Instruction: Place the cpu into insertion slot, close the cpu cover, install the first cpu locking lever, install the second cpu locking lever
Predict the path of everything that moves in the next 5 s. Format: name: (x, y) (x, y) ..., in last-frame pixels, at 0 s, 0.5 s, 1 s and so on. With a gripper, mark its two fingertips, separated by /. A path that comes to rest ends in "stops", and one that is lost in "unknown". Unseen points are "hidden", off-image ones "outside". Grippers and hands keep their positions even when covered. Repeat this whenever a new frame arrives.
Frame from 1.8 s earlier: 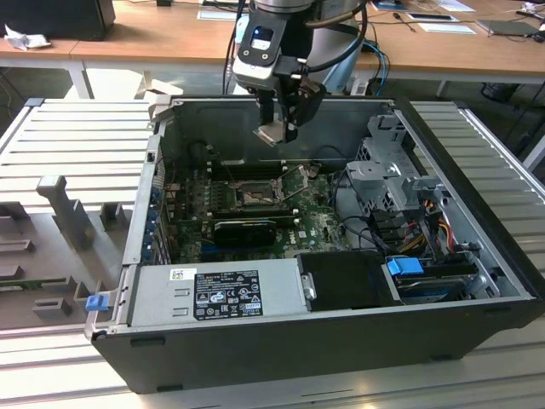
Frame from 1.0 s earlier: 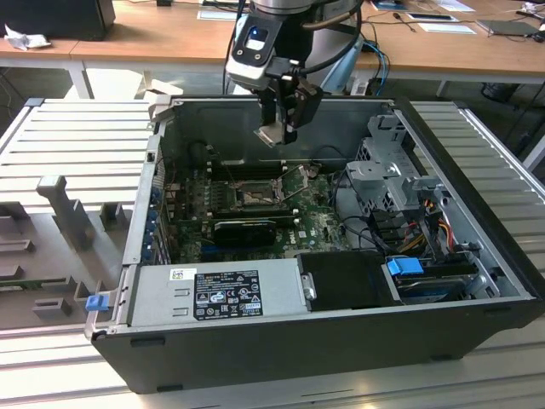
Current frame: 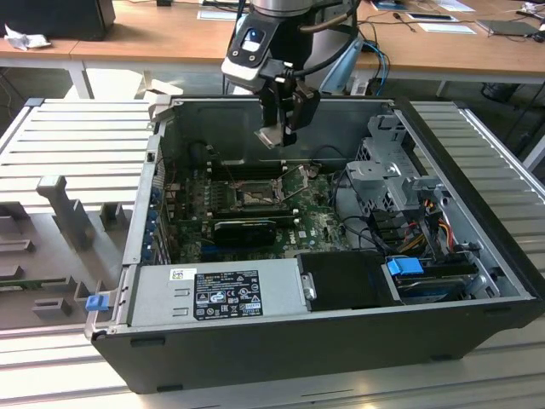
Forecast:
square silver CPU: (272, 135) (272, 137) (272, 140) (272, 140) (271, 142) (271, 143) (271, 145) (271, 148) (271, 150) stops
gripper: (287, 145)/(271, 129) (286, 149)/(271, 133) (286, 150)/(271, 134) (286, 151)/(271, 134) (285, 151)/(272, 135) (285, 154)/(272, 137) (284, 156)/(272, 140) (284, 158)/(271, 141) (283, 160)/(272, 143) (282, 163)/(273, 145) (281, 165)/(275, 147)

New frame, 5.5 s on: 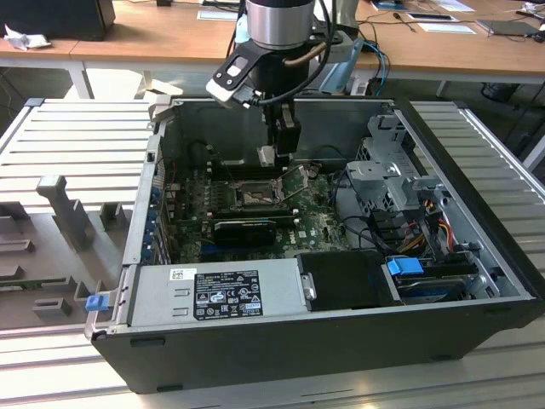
square silver CPU: (272, 155) (272, 157) (272, 160) (272, 162) (272, 164) (272, 167) (272, 169) (271, 172) (271, 175) (270, 178) (267, 180)
gripper: (281, 167)/(275, 149) (280, 170)/(275, 152) (280, 171)/(275, 153) (279, 174)/(276, 156) (278, 176)/(275, 158) (278, 178)/(275, 160) (278, 180)/(275, 162) (278, 183)/(275, 165) (277, 187)/(274, 168) (276, 190)/(273, 172) (272, 193)/(270, 175)

